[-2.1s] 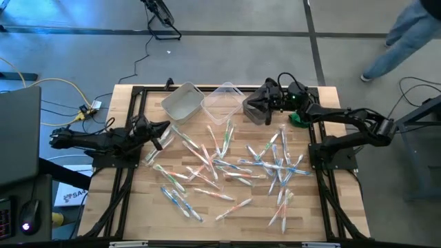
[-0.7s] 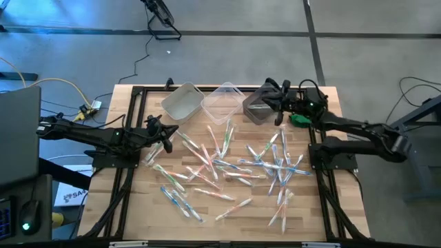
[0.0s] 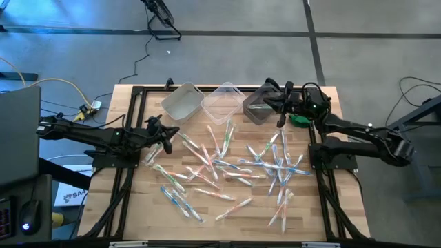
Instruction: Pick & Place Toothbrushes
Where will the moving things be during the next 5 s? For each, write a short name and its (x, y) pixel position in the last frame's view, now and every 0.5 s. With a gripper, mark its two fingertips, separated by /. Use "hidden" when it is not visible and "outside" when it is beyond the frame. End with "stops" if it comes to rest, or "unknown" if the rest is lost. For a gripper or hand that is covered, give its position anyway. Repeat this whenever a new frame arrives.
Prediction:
robot's left gripper: (180, 128)/(180, 128) (180, 128)/(180, 128) (169, 137)/(169, 137) (168, 144)/(168, 144) (166, 143)/(169, 145) (166, 143)/(170, 145) (164, 146)/(168, 148) (161, 148)/(165, 150) (161, 148)/(164, 151) (164, 152)/(167, 154) (167, 155)/(169, 156)

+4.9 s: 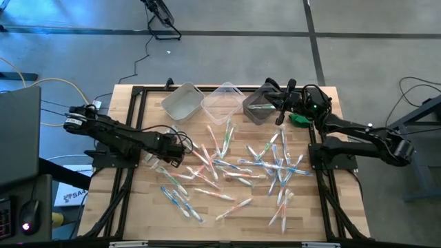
wrapped orange toothbrush: (163, 154) (164, 155) (163, 152) (162, 141) (169, 111) (175, 92) (175, 95) (177, 97) (180, 99) (183, 101) (184, 101)
wrapped green toothbrush: (174, 181) (181, 185) stops
robot's left gripper: (166, 154)/(169, 156) (165, 154)/(166, 155) (163, 152)/(163, 153) (168, 137)/(168, 137) (173, 108)/(173, 108) (175, 88)/(176, 88) (179, 84)/(179, 84) (181, 91)/(182, 91) (183, 94)/(184, 95) stops

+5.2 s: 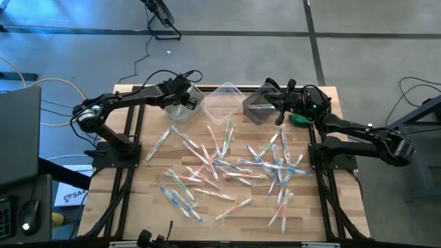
robot's left gripper: (183, 94)/(187, 96) (176, 110)/(178, 111) (166, 127)/(168, 129) (165, 129)/(169, 131) (155, 137)/(160, 140) (157, 140)/(162, 142) (159, 141)/(164, 143) (159, 141)/(164, 144) (159, 143)/(164, 146) (156, 145)/(161, 148) (162, 147)/(166, 149)

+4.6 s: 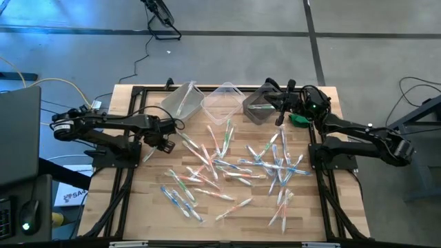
wrapped green toothbrush: (156, 146) (161, 147) (165, 148) (174, 144) (186, 137) (199, 106) (203, 91) (205, 90) (207, 91) stops
robot's left gripper: (157, 146)/(162, 148) (163, 147)/(166, 149) (167, 148)/(168, 149) (167, 149)/(167, 149) (186, 139)/(186, 139) (202, 106)/(202, 106) (204, 90)/(204, 90) (205, 91)/(205, 91) (206, 93)/(206, 93) (209, 92)/(209, 92) (210, 94)/(210, 94)
robot's right gripper: (264, 97)/(264, 96) (264, 97)/(264, 96) (264, 97)/(264, 96) (264, 97)/(264, 96) (264, 97)/(264, 96) (264, 96)/(264, 96) (243, 92)/(243, 92) (219, 95)/(220, 88) (208, 93)/(209, 85) (208, 91)/(209, 85) (207, 91)/(207, 90)

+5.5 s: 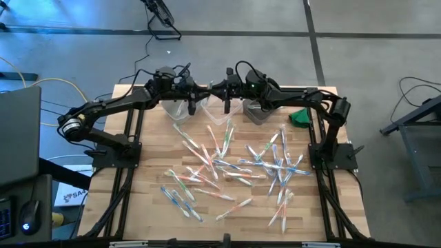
wrapped green toothbrush: (208, 94) (224, 83) (249, 83) (258, 92) (264, 101) (267, 106) stops
robot's left gripper: (209, 90)/(210, 94) (204, 83)/(206, 91) (182, 85)/(186, 91) (178, 98)/(181, 102) (180, 102)/(181, 103) (184, 105)/(184, 105) stops
robot's right gripper: (207, 90)/(207, 90) (218, 80)/(218, 79) (249, 80)/(249, 79) (258, 90)/(258, 89) (263, 95)/(263, 94) (261, 100)/(261, 99) (262, 101)/(262, 96) (262, 103)/(262, 98) (257, 101)/(257, 100) (245, 96)/(245, 96) (243, 100)/(243, 100)

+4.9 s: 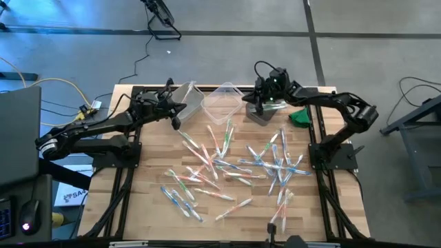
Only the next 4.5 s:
robot's right gripper: (242, 99)/(242, 99) (254, 96)/(254, 96) (262, 109)/(262, 109) (269, 143)/(269, 143) (282, 162)/(282, 162) (284, 169)/(287, 163) (284, 170)/(286, 163) (283, 170)/(285, 164) (283, 169)/(283, 168) (278, 163)/(278, 163)

